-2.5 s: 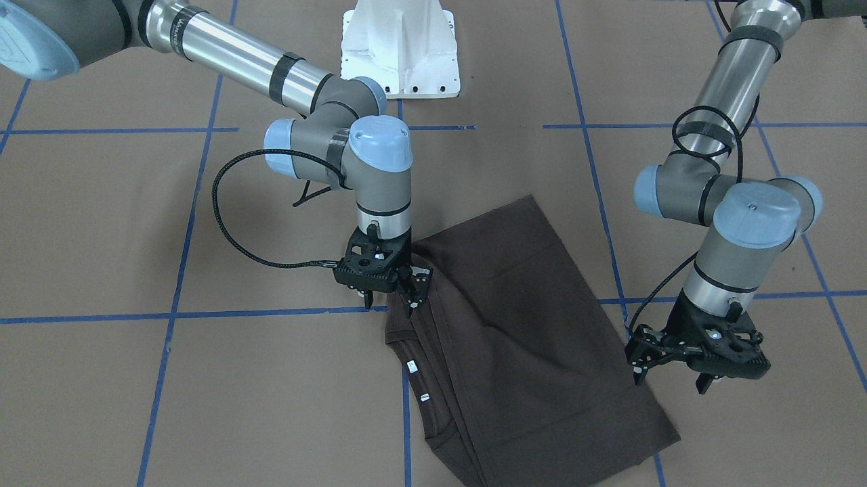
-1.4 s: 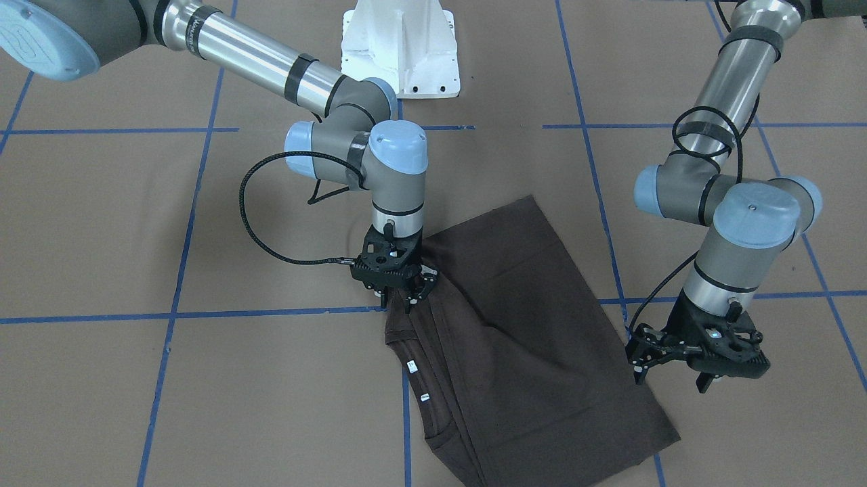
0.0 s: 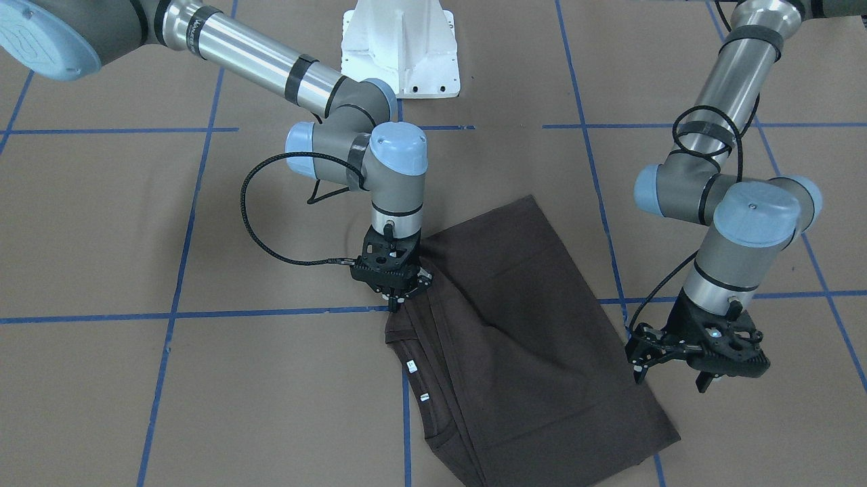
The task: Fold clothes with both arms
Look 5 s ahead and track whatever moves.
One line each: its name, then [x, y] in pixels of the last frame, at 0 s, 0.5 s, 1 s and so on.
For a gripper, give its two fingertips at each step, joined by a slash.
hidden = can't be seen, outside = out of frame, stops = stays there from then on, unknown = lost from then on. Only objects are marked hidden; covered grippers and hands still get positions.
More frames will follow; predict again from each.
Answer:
dark brown T-shirt: [522, 357] [484, 333] [431, 290] [397, 263] [396, 262] [396, 262] [396, 262] [395, 262] stops
robot's left gripper: [696, 388]/[638, 380] [692, 387]/[635, 378] [687, 386]/[630, 377] [685, 385]/[628, 376] [684, 385]/[628, 376] [684, 384]/[627, 376] [682, 384]/[626, 375] [680, 382]/[624, 374] stops
robot's right gripper: [394, 309]/[394, 308] [376, 270]/[376, 270] [333, 193]/[333, 193] [312, 176]/[310, 176] [338, 164]/[309, 164] [357, 148]/[327, 152] [355, 147]/[334, 149] [351, 149]/[338, 150] [330, 157]/[330, 157] [308, 163]/[308, 163] [315, 158]/[299, 159]

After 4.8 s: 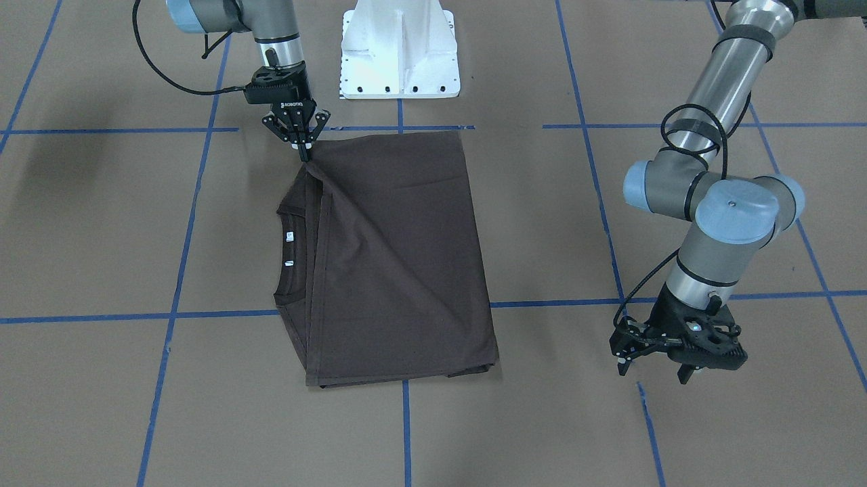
robot's left gripper: [677, 379]/[622, 371] [657, 368]/[603, 360] [576, 273]/[532, 266] [501, 181]/[477, 180] [473, 153]/[456, 154] [460, 144]/[443, 145] [454, 143]/[442, 144] [448, 143]/[447, 143] stops
robot's right gripper: [307, 161]/[307, 161] [320, 150]/[289, 152] [323, 128]/[281, 134] [315, 135]/[274, 141] [311, 141]/[271, 146] [311, 142]/[271, 146] [311, 144]/[271, 148] [313, 151]/[274, 152] [324, 167]/[286, 159] [325, 169]/[290, 161] [325, 165]/[299, 159]

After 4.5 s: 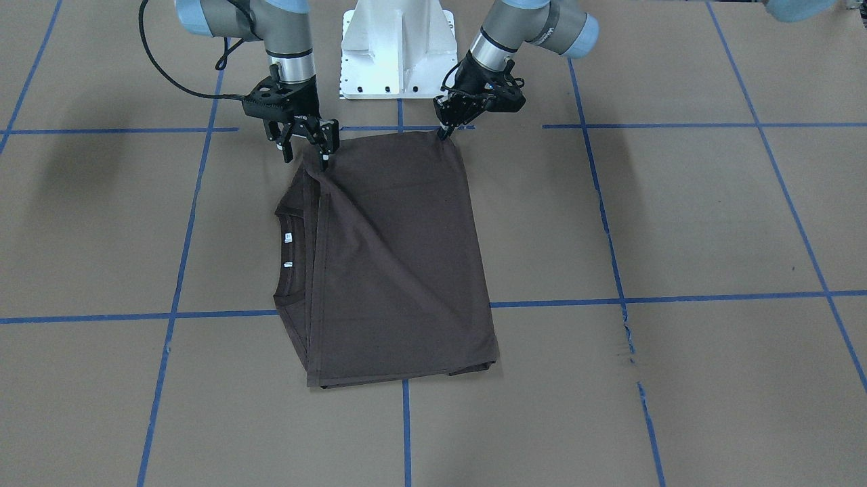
dark brown T-shirt: [389, 260] [389, 260] [389, 260] [389, 260] [389, 260] [393, 237] [398, 208] [403, 190] [406, 200] [409, 211] [412, 219]
robot's left gripper: [441, 140]/[441, 140] [442, 140]/[441, 140] [442, 140]/[441, 140] [442, 140]/[441, 140] [442, 141]/[442, 141] [442, 141]/[442, 141] [444, 118]/[443, 118] [463, 38]/[462, 38] [467, 80]/[466, 80] [480, 156]/[479, 156] [491, 197]/[490, 197]
robot's right gripper: [325, 169]/[289, 161] [325, 165]/[298, 159] [324, 165]/[300, 160] [322, 167]/[300, 162] [319, 167]/[305, 164] [315, 166]/[313, 165] [324, 153]/[322, 152] [313, 92]/[311, 92] [329, 124]/[327, 124] [347, 197]/[345, 196] [356, 241]/[354, 240]

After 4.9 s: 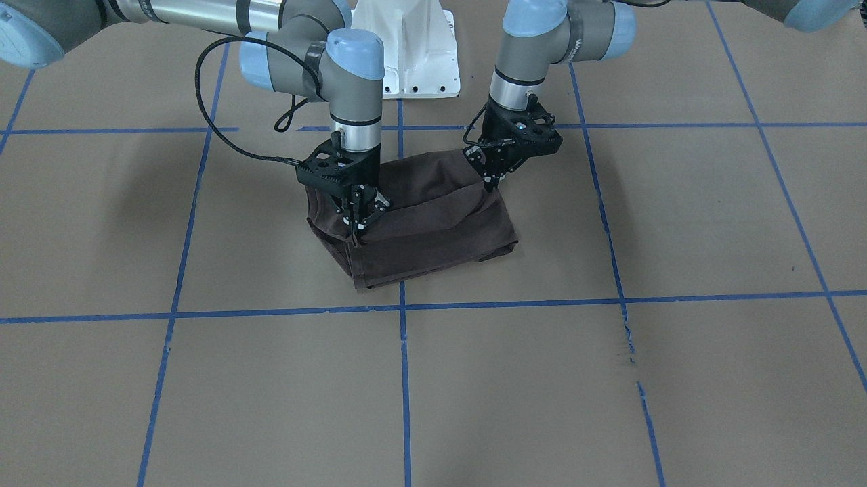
robot's left gripper: [489, 191]/[489, 191] [493, 207]/[493, 207] [505, 208]/[489, 210] [527, 209]/[482, 210] [527, 209]/[483, 210] [528, 209]/[484, 210] [528, 209]/[484, 210] [528, 209]/[483, 210] [527, 208]/[482, 209] [519, 213]/[475, 215] [516, 223]/[473, 226]
robot's right gripper: [357, 236]/[355, 235] [354, 246]/[352, 245] [368, 246]/[345, 238] [389, 226]/[344, 216] [393, 210]/[347, 208] [387, 216]/[342, 216] [382, 232]/[336, 232] [377, 266]/[329, 264] [375, 290]/[322, 289] [383, 271]/[330, 272] [378, 264]/[325, 267]

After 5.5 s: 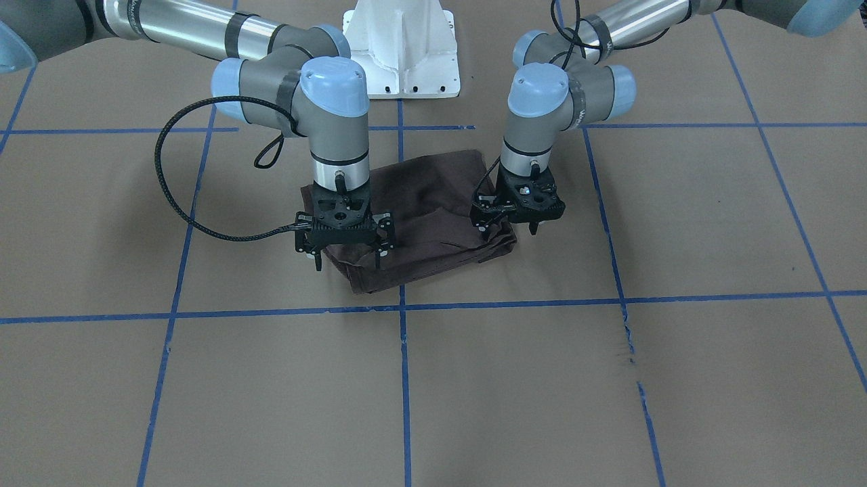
dark brown T-shirt: [409, 221] [409, 221] [409, 221] [409, 221] [409, 221] [421, 227] [436, 235] [451, 243] stops
robot's left gripper: [530, 234]/[486, 238] [558, 260]/[512, 263] [531, 249]/[487, 249] [516, 237]/[497, 238] [520, 235]/[506, 235] [513, 237]/[512, 237] [535, 260]/[535, 260] [551, 297]/[551, 297] [568, 309]/[542, 308] [586, 305]/[537, 301] [587, 304]/[538, 300]
robot's right gripper: [376, 265]/[322, 267] [374, 265]/[321, 268] [374, 265]/[321, 268] [373, 263]/[320, 266] [370, 263]/[317, 265] [368, 264]/[315, 266] [366, 265]/[313, 267] [365, 266]/[312, 268] [379, 272]/[327, 272] [398, 290]/[363, 291] [404, 283]/[376, 284]

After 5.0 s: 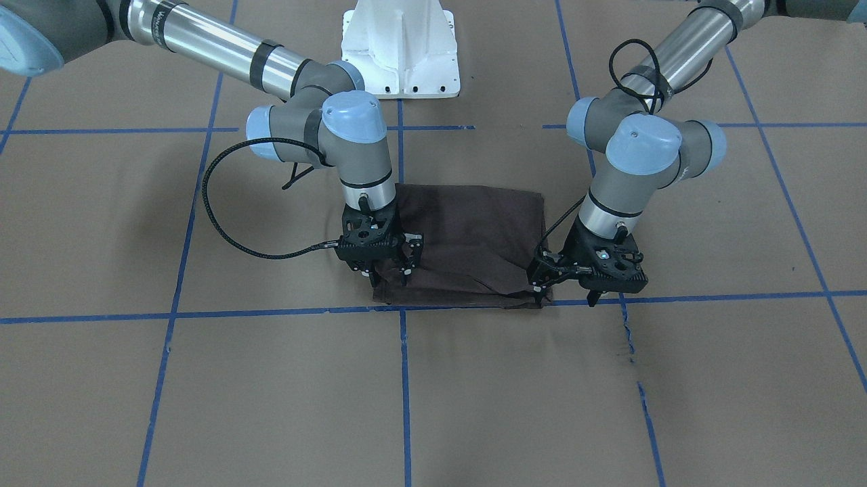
dark brown T-shirt: [455, 245] [448, 249] [441, 253] [431, 261] [421, 269] stops
robot's left gripper: [587, 304]/[538, 300] [587, 304]/[538, 300] [586, 303]/[538, 299] [585, 303]/[537, 298] [586, 295]/[537, 289] [620, 246]/[569, 236] [804, 197]/[742, 182] outside outside outside outside
robot's right gripper: [404, 282]/[377, 284] [392, 284]/[390, 284] [375, 299]/[373, 299] [346, 326]/[345, 326] [330, 341]/[302, 342] [223, 316]/[159, 324] [1, 223]/outside outside outside outside outside

